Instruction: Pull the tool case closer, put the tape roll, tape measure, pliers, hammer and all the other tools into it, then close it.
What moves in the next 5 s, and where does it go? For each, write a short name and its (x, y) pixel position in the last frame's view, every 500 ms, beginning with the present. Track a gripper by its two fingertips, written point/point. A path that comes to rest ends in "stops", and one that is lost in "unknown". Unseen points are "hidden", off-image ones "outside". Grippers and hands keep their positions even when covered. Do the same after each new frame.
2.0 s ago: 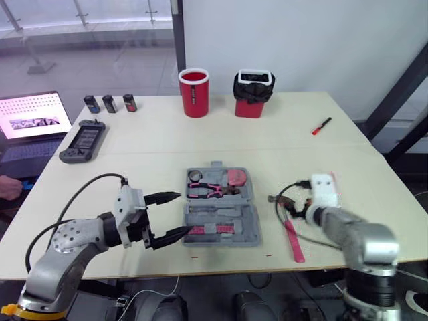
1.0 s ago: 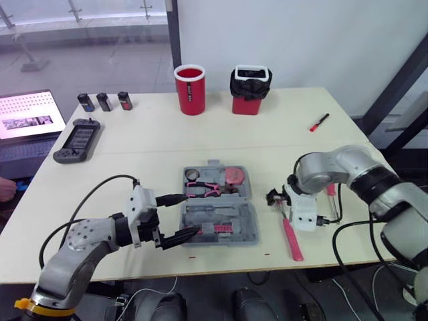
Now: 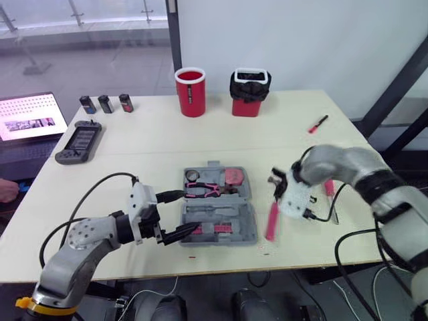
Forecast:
pink-handled hammer: (275, 207) (282, 191) (288, 202) (285, 208) (284, 207) (284, 207) (284, 207) (269, 162) (249, 182) (229, 201) (220, 209)
left gripper: (188, 193)/(201, 223) (188, 192)/(201, 221) (188, 194)/(200, 223) (187, 193)/(199, 223) (185, 189)/(197, 218) (184, 191)/(196, 220) (184, 197)/(195, 225) (166, 189)/(179, 215) (161, 192)/(172, 221) (157, 195)/(165, 228) (155, 196)/(162, 230)
right gripper: (276, 195)/(280, 196) (285, 196)/(289, 196) (287, 211)/(292, 208) (282, 218)/(291, 215) (279, 220)/(293, 217) (279, 220)/(291, 217) (280, 217)/(286, 215) (272, 173)/(277, 169) (256, 189)/(259, 185) (240, 205)/(241, 200) (232, 212)/(232, 206)

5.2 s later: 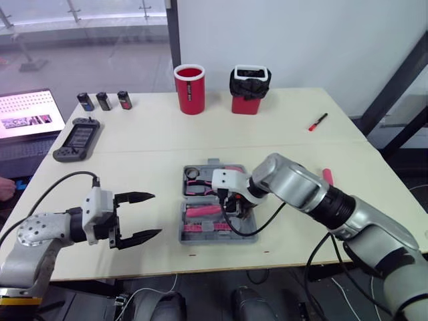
pink-handled hammer: (219, 209) (218, 211) (216, 212) (215, 214) (218, 211) (216, 211) (215, 211) (214, 211) (214, 212) (213, 212) (210, 213)
right gripper: (231, 212)/(231, 207) (230, 213)/(230, 208) (228, 214)/(228, 209) (226, 215)/(226, 210) (229, 213)/(229, 208) (227, 213)/(227, 207) (226, 213)/(226, 207) (225, 213)/(225, 208) (225, 214)/(225, 208) (224, 214)/(224, 209) (218, 217)/(220, 208)

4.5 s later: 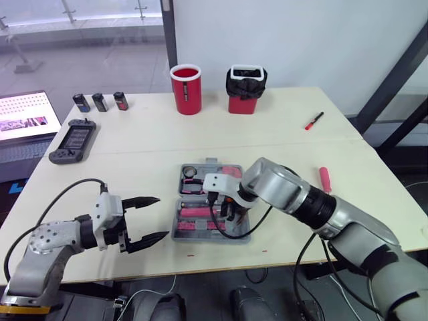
pink-handled hammer: (213, 212) (210, 213) (207, 214) (209, 215) (209, 215) (209, 215) (208, 216) (208, 218) (209, 222) stops
pink-handled screwdriver: (329, 193) (329, 193) (329, 193) (329, 193) (329, 193) (329, 194) (328, 195) (326, 196) (325, 201) (327, 202) (331, 201)
left gripper: (160, 199)/(169, 232) (161, 200)/(170, 233) (161, 201)/(170, 233) (161, 199)/(170, 231) (161, 198)/(171, 230) (160, 198)/(170, 230) (160, 197)/(170, 230) (160, 197)/(169, 229) (160, 198)/(169, 230) (125, 206)/(137, 235) (81, 216)/(97, 241)
right gripper: (224, 214)/(224, 209) (218, 217)/(220, 208) (213, 220)/(215, 208) (209, 215)/(211, 207) (205, 212)/(207, 208) (202, 214)/(204, 211) (202, 215)/(204, 212) (202, 216)/(204, 213) (201, 220)/(203, 217) (249, 228)/(258, 220) (309, 235)/(327, 222)

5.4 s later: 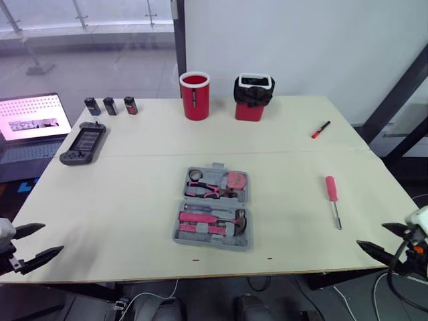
pink-handled hammer: (213, 219) (213, 219) (213, 219) (212, 219) (210, 219) (210, 219) (208, 219) (208, 219) (207, 218) stops
pink-handled screwdriver: (334, 201) (334, 201) (334, 201) (332, 199) (324, 195) (307, 193) (276, 196) (238, 217) (220, 226) (207, 231) (200, 234)
grey tool case: (214, 209) (214, 209) (214, 209) (213, 208) (211, 207) (211, 207) (209, 207) (209, 207) (207, 206) stops
left gripper: (46, 225)/(64, 246) (98, 216)/(113, 244) (150, 207)/(161, 241) (181, 201)/(191, 239) (181, 199)/(190, 236) (178, 195)/(188, 231) (173, 195)/(183, 230) (147, 208)/(152, 243) (138, 212)/(140, 249) (135, 215)/(135, 252) (133, 216)/(133, 254)
right gripper: (356, 241)/(382, 225) (343, 225)/(367, 214) (329, 209)/(352, 204) (323, 198)/(339, 197) (322, 197)/(328, 195) (306, 197)/(312, 194) (277, 202)/(282, 199) (243, 222)/(246, 217) (225, 230)/(227, 224) (211, 235)/(213, 229) (204, 237)/(206, 232)

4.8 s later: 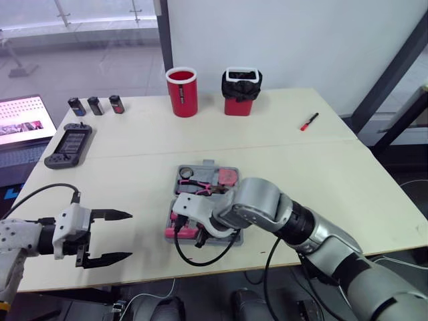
pink-handled hammer: (204, 218) (204, 218) (204, 218) (204, 218) (204, 218) (204, 218) (204, 218) (206, 218) (209, 217) (212, 217) (214, 228)
pink-handled screwdriver: (199, 234) (202, 235) (201, 234) (199, 235) (199, 236) (199, 236) (199, 236) (202, 236) (205, 235) (208, 234) (211, 248)
grey tool case: (205, 206) (205, 206) (205, 206) (205, 206) (205, 206) (205, 206) (205, 206) (207, 206) (209, 207) (212, 206) (215, 216)
left gripper: (132, 216)/(132, 253) (135, 217)/(135, 254) (135, 217)/(136, 255) (135, 216)/(136, 253) (136, 213)/(137, 249) (136, 210)/(137, 246) (135, 211)/(137, 246) (150, 200)/(150, 216) (164, 194)/(163, 197) (177, 203)/(175, 207) (179, 215)/(178, 218)
right gripper: (203, 237)/(205, 232) (206, 237)/(207, 232) (203, 237)/(205, 232) (197, 238)/(199, 231) (187, 241)/(192, 230) (189, 233)/(191, 228) (190, 232)/(192, 228) (228, 211)/(230, 207) (254, 199)/(256, 195) (243, 211)/(243, 207) (248, 222)/(249, 218)

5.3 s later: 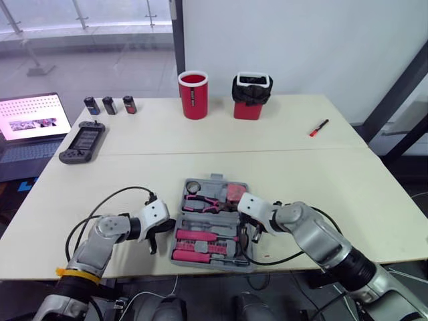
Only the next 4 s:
pink-handled hammer: (212, 237) (222, 250) (221, 252) (219, 253) (215, 249) (211, 245) (207, 241) stops
pink-handled screwdriver: (209, 258) (222, 274) (221, 275) (219, 277) (216, 273) (212, 268) (208, 265) stops
grey tool case: (213, 225) (223, 237) (222, 238) (220, 239) (215, 236) (211, 232) (208, 229) stops
left gripper: (177, 223)/(176, 226) (184, 236)/(183, 240) (183, 238)/(182, 241) (181, 238)/(180, 242) (176, 238)/(175, 242) (173, 234)/(172, 238) (169, 231)/(168, 235) (162, 230)/(161, 233) (156, 228)/(154, 231)
right gripper: (249, 231)/(249, 226) (257, 239)/(257, 235) (256, 240)/(256, 236) (255, 241)/(255, 237) (249, 235)/(249, 230) (245, 231)/(245, 227) (242, 228)/(242, 223) (246, 225)/(246, 220) (250, 221)/(250, 217)

